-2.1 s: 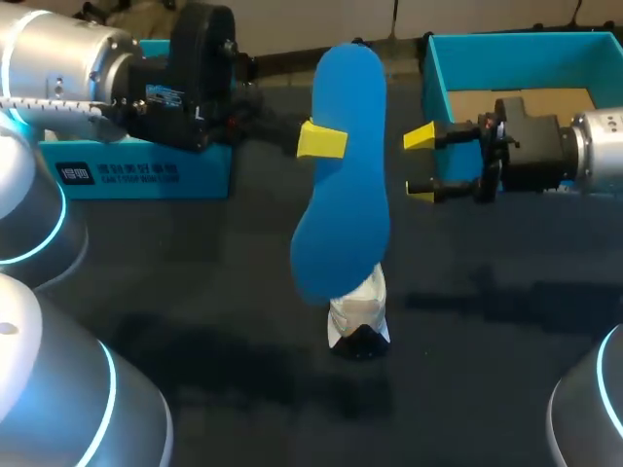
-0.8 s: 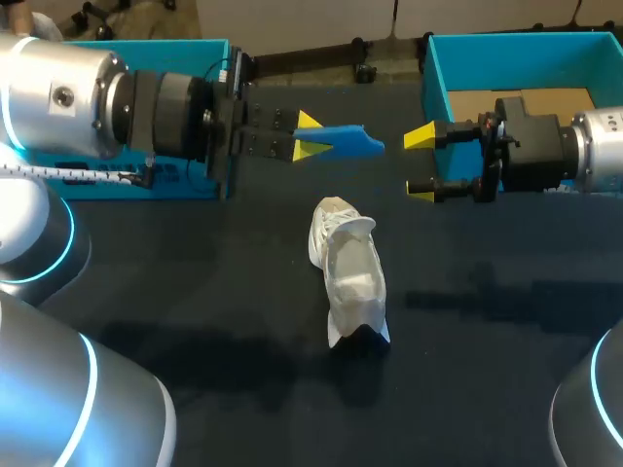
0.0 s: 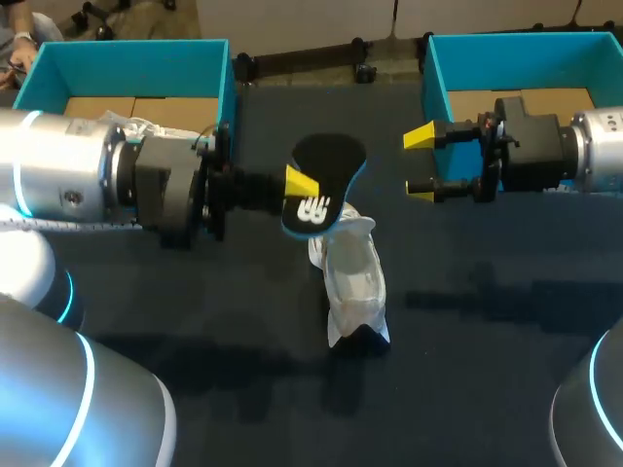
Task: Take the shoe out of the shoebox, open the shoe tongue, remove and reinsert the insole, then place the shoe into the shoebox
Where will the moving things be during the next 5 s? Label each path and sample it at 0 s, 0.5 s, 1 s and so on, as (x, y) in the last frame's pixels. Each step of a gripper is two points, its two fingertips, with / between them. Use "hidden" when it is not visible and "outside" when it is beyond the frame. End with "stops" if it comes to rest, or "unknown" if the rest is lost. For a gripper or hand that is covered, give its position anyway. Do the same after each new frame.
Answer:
blue and black insole: (324, 184) (315, 211) (324, 202) (333, 193) (347, 189) (353, 185) (356, 191) (357, 202) (355, 212) (354, 211) (350, 213)
robot's left gripper: (317, 195)/(317, 198) (311, 224)/(311, 226) (319, 220)/(318, 222) (338, 215)/(338, 216) (352, 216)/(352, 217) (346, 212)/(339, 229) (320, 197)/(299, 232) (295, 174)/(261, 211) (303, 145)/(256, 179) (312, 135)/(254, 160) (338, 119)/(273, 146)
robot's right gripper: (404, 146)/(407, 186) (393, 152)/(396, 194) (369, 158)/(371, 202) (350, 164)/(351, 187) (347, 170)/(348, 176) (351, 173)/(351, 175) (357, 178)/(357, 180) (355, 190)/(355, 192) (353, 199)/(353, 201) (351, 198)/(352, 200) (347, 200)/(348, 202)

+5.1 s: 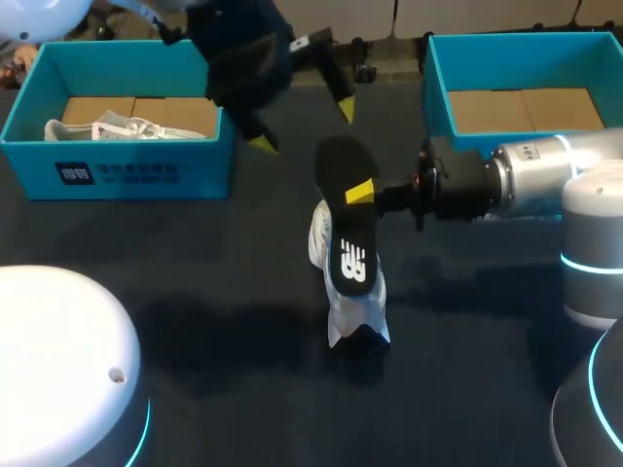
blue and black insole: (349, 214) (348, 218) (347, 222) (346, 224) (347, 224) (352, 220) (358, 215) (364, 212) stops
robot's left gripper: (346, 117)/(280, 146) (362, 116)/(293, 139) (375, 127)/(304, 139) (384, 126)/(312, 134) (391, 118)/(319, 131) (364, 125)/(295, 144) (335, 126)/(272, 154) (307, 140)/(258, 174) (291, 143)/(258, 186) (287, 156)/(263, 202) (277, 170)/(262, 214)
robot's right gripper: (347, 201)/(347, 203) (345, 206)/(345, 207) (344, 209)/(344, 211) (342, 210)/(342, 212) (343, 210)/(344, 212) (350, 205)/(350, 207) (356, 201)/(357, 203) (362, 196)/(362, 198) (365, 197)/(365, 199) stops

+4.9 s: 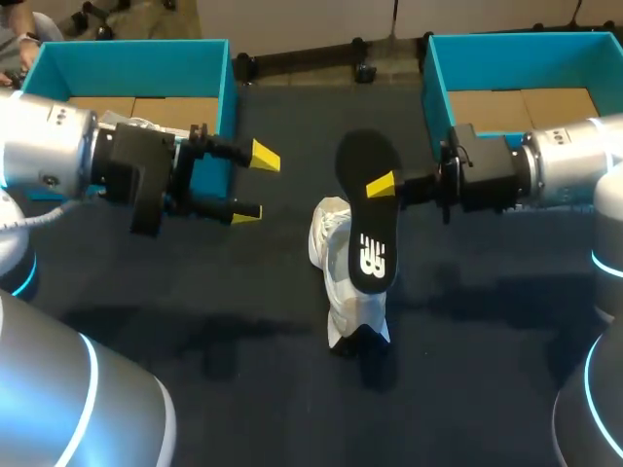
blue and black insole: (370, 209) (359, 214) (349, 218) (341, 221) (334, 223) (331, 225) (332, 227) (329, 234) (325, 237) (322, 239) (309, 236)
robot's left gripper: (278, 167)/(262, 211) (280, 174)/(271, 218) (297, 173)/(291, 217) (316, 174)/(311, 211) (336, 181)/(333, 200) (338, 189)/(336, 203) (338, 195)/(338, 198) (337, 203)/(337, 206) (331, 206)/(331, 209) (331, 205)/(331, 208) (321, 205)/(321, 209)
robot's right gripper: (367, 195)/(367, 197) (363, 198)/(363, 199) (346, 202)/(346, 204) (332, 210)/(332, 212) (327, 208)/(327, 210) (328, 208)/(328, 210) (328, 209)/(329, 212) (344, 198)/(350, 219) (369, 208)/(382, 217) (372, 207)/(386, 215) (391, 222)/(403, 207)

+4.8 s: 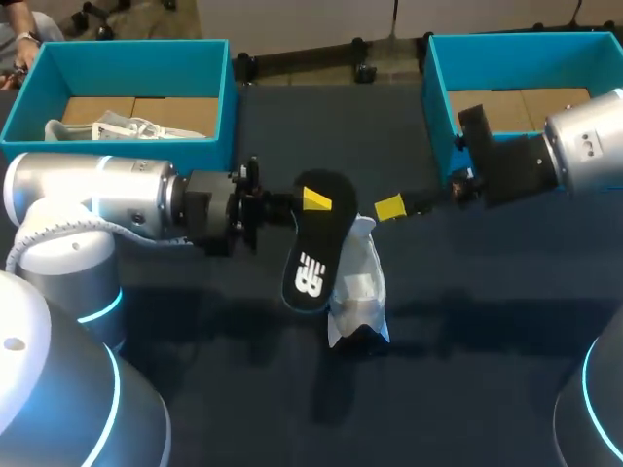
blue and black insole: (319, 240) (293, 229) (284, 225) (284, 225) (284, 226) (306, 229) (317, 237) (319, 255) (321, 262) (323, 265) (326, 269)
robot's left gripper: (330, 207)/(330, 211) (312, 204)/(312, 209) (309, 204)/(309, 208) (309, 204)/(309, 208) (311, 216)/(311, 220) (328, 225)/(328, 229) (335, 235)/(335, 239) (334, 254)/(334, 259) (332, 257)/(333, 262) (333, 265)/(333, 269) (333, 269)/(334, 273)
robot's right gripper: (379, 216)/(393, 213) (405, 239)/(413, 211) (409, 242)/(417, 210) (409, 243)/(418, 210) (431, 261)/(435, 213) (434, 270)/(440, 220) (434, 275)/(436, 219) (432, 286)/(430, 232) (413, 279)/(406, 228) (407, 274)/(398, 227) (406, 276)/(396, 230)

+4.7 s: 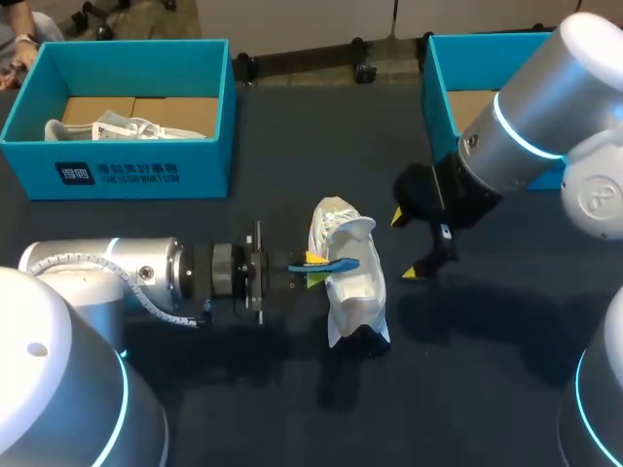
blue and black insole: (324, 267) (328, 271) (331, 275) (333, 275) (334, 271) (338, 266) (347, 266) (351, 269) (356, 272) (359, 274) (362, 277)
robot's left gripper: (333, 267)/(333, 271) (335, 272)/(335, 275) (337, 275)/(337, 279) (339, 276)/(339, 280) (339, 272)/(340, 276) (343, 269)/(343, 272) (358, 265)/(358, 269) (367, 267)/(367, 271) (367, 269)/(367, 273) (364, 273)/(364, 276) (365, 274)/(365, 277)
robot's right gripper: (408, 276)/(398, 229) (404, 277)/(394, 231) (405, 280)/(394, 235) (407, 279)/(396, 233) (406, 278)/(396, 233) (410, 278)/(400, 232) (419, 278)/(410, 232) (423, 280)/(414, 234) (424, 283)/(415, 237) stops

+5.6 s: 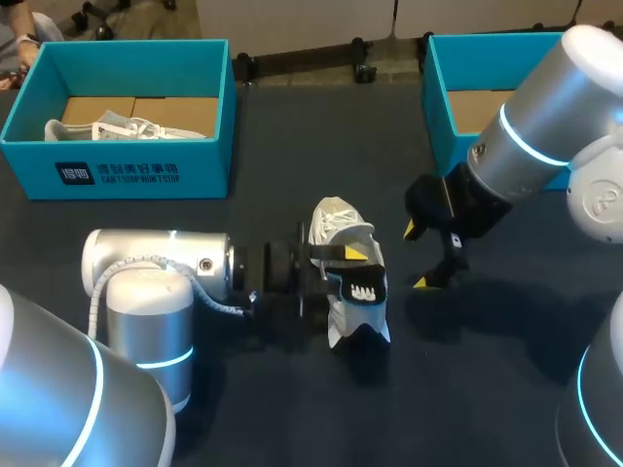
blue and black insole: (357, 281) (356, 277) (356, 274) (355, 268) (355, 265) (354, 269) (353, 263) stops
robot's left gripper: (366, 261)/(366, 280) (358, 267)/(358, 280) (352, 272)/(352, 275) (351, 270)/(351, 273) (353, 260)/(352, 273) (356, 263)/(353, 284) (354, 273)/(354, 276) (357, 266)/(356, 273) (361, 268)/(360, 280) (360, 271)/(359, 274) (366, 261)/(363, 279)

